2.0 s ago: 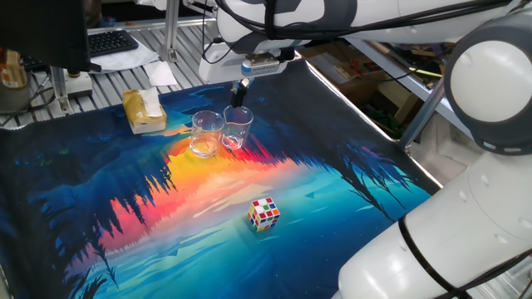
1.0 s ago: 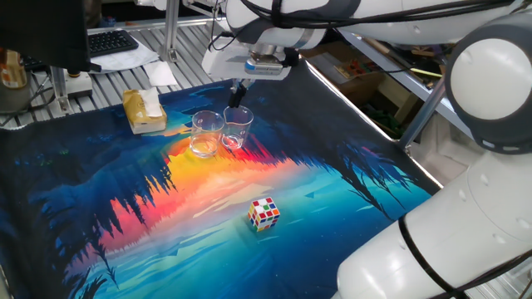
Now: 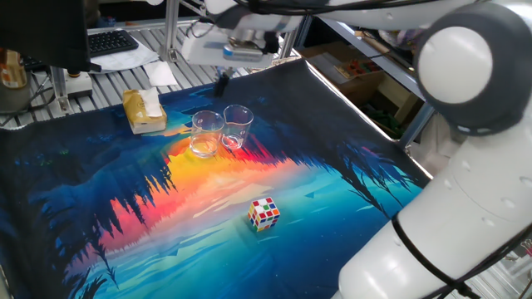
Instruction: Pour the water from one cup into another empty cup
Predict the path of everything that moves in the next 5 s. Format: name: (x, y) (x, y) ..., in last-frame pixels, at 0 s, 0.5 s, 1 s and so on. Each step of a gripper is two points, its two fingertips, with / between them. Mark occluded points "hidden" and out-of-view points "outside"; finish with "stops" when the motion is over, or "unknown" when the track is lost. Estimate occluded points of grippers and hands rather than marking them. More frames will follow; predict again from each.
gripper: (218, 96)/(218, 96) (207, 91)/(207, 91) (204, 92)/(204, 92) (204, 92)/(204, 92) (204, 93)/(204, 93) (204, 92)/(204, 92) (199, 97)/(199, 97) (192, 105)/(192, 105) (193, 108)/(193, 108) (192, 111)/(192, 111) (192, 114)/(192, 114)

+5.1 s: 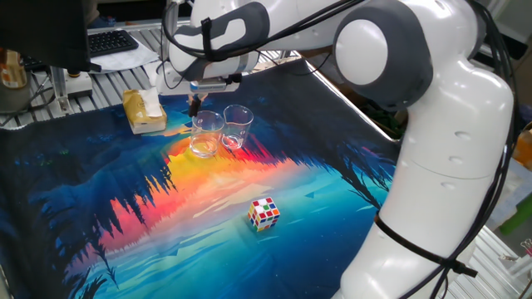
gripper: (192, 114)/(192, 114) (193, 116)/(193, 116) (193, 117)/(193, 117) (193, 117)/(193, 117) (193, 117)/(193, 117) (193, 117)/(193, 117) (207, 120)/(178, 124) (207, 125)/(178, 129) (207, 127)/(178, 131) (206, 130)/(178, 134) (205, 131)/(176, 136)

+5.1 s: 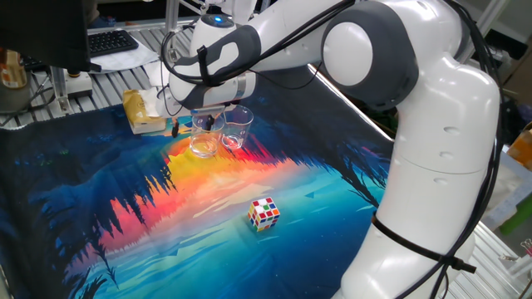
clear glass beaker: (206, 134) (206, 134) (206, 135) (205, 136) (204, 137) (203, 133) (203, 129) (206, 126) stops
gripper: (205, 131)/(176, 136) (205, 131)/(176, 136) (205, 131)/(176, 136) (205, 131)/(176, 136) (191, 132)/(190, 133) (191, 126)/(190, 126) (192, 121)/(191, 121) (193, 118)/(193, 118) (199, 114)/(198, 114) stops

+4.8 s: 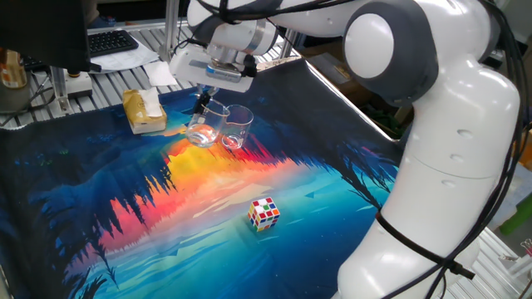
gripper: (198, 113)/(197, 113) (199, 111)/(199, 111) (199, 110)/(198, 110) (202, 109)/(201, 109) (207, 108)/(207, 108) (209, 107)/(208, 107) (211, 106)/(210, 106) (212, 105)/(211, 105) stops

